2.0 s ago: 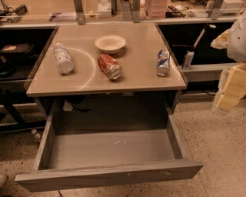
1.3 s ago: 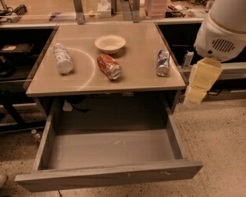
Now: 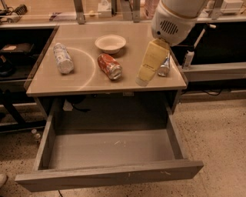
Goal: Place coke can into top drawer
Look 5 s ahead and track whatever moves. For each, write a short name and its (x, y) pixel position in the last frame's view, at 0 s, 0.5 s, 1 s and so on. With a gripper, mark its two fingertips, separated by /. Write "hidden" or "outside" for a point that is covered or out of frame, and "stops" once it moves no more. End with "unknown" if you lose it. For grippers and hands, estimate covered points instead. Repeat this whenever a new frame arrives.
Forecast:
robot gripper with yellow fingers: (141, 83)/(150, 35) (131, 76)/(143, 34) (128, 73)/(141, 33) (109, 71)/(134, 43) (95, 71)/(126, 49) (87, 70)/(119, 50) (89, 65)/(122, 47) (95, 68)/(121, 52) (101, 71)/(119, 58) (106, 73)/(118, 62) (107, 72)/(116, 62)

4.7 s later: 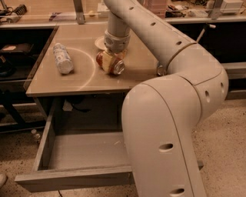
red coke can: (110, 63) (111, 62) (115, 57) (125, 66) (127, 72) (128, 80) (130, 98) (129, 111) (128, 126) (126, 135) (124, 137)
robot gripper with yellow fingers: (106, 72)/(117, 62) (108, 71)/(118, 61) (111, 67)/(122, 57) (120, 77)/(132, 65) (122, 83)/(135, 71) (122, 91)/(135, 78) (123, 110)/(138, 96) (123, 123)/(138, 110) (122, 138)/(136, 125) (120, 145)/(134, 134) (118, 145)/(132, 136)

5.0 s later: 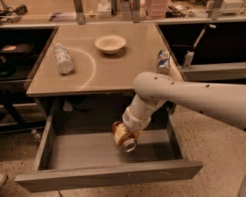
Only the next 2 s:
red coke can: (124, 137) (124, 138) (124, 140) (123, 142) (123, 148)
robot gripper with yellow fingers: (118, 145)/(132, 136) (117, 147)/(132, 138) (117, 149)/(131, 139) (113, 147)/(136, 139) (102, 144)/(146, 138)

